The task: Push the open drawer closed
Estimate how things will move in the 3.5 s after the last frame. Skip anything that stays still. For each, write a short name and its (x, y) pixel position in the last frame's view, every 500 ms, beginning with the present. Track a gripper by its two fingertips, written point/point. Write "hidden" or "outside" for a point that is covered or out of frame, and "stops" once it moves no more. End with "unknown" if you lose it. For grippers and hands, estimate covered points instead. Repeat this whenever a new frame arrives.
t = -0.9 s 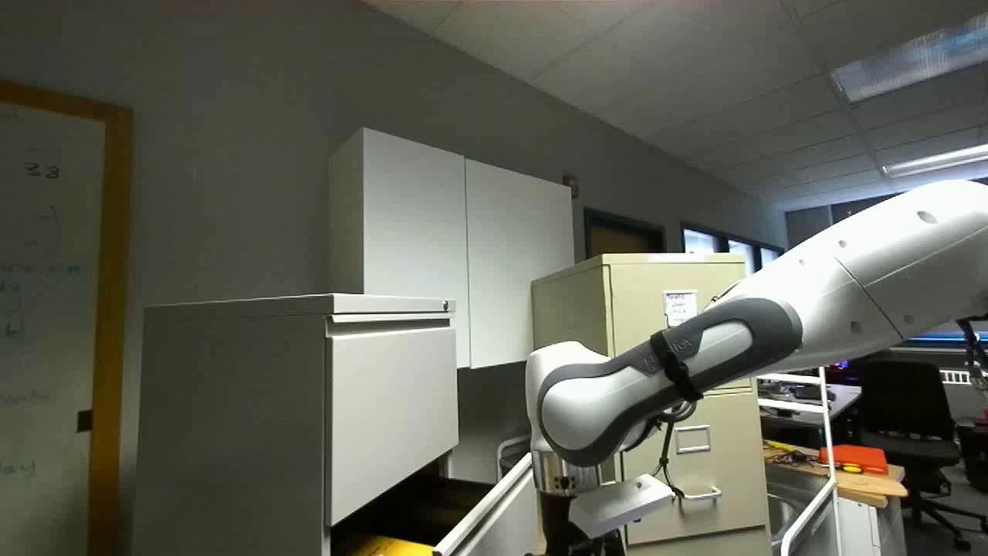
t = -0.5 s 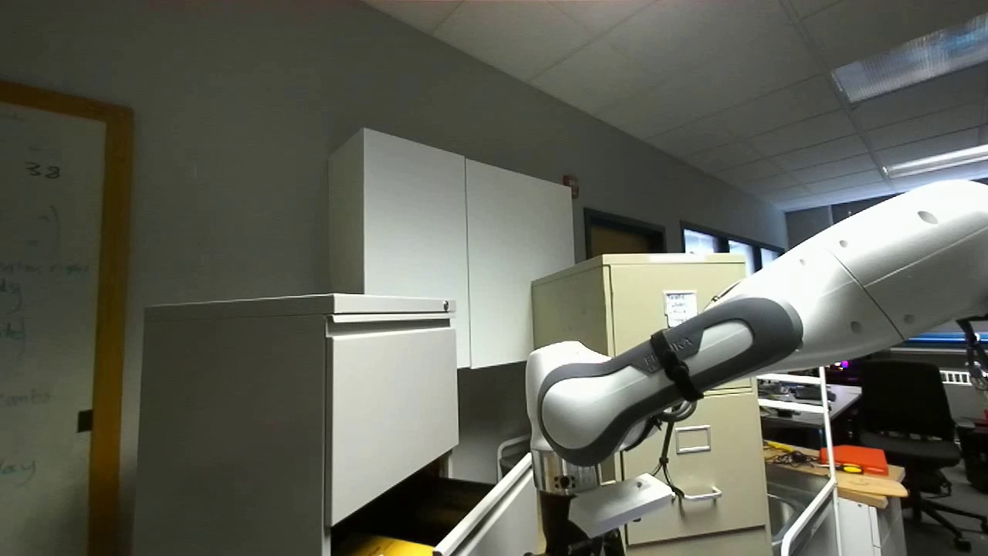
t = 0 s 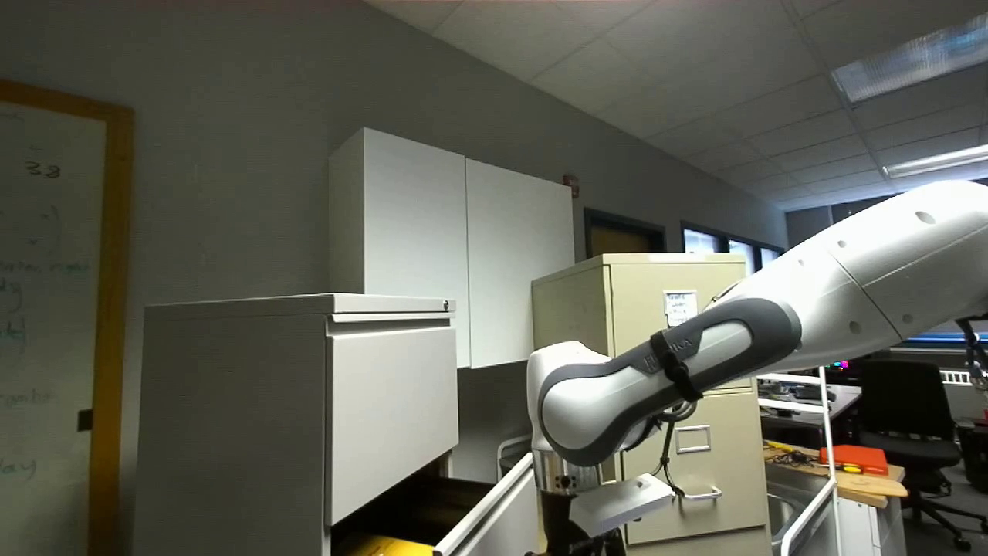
light gray cabinet drawer: (460, 522) (460, 522) (460, 522) (459, 522) (457, 522) (447, 521) (430, 519) (412, 517)
gripper: outside outside (591, 545)/(577, 544) (552, 529)/(548, 527) (522, 511)/(518, 509) (507, 491)/(504, 488) (480, 488)/(477, 485) (449, 484)/(448, 482)

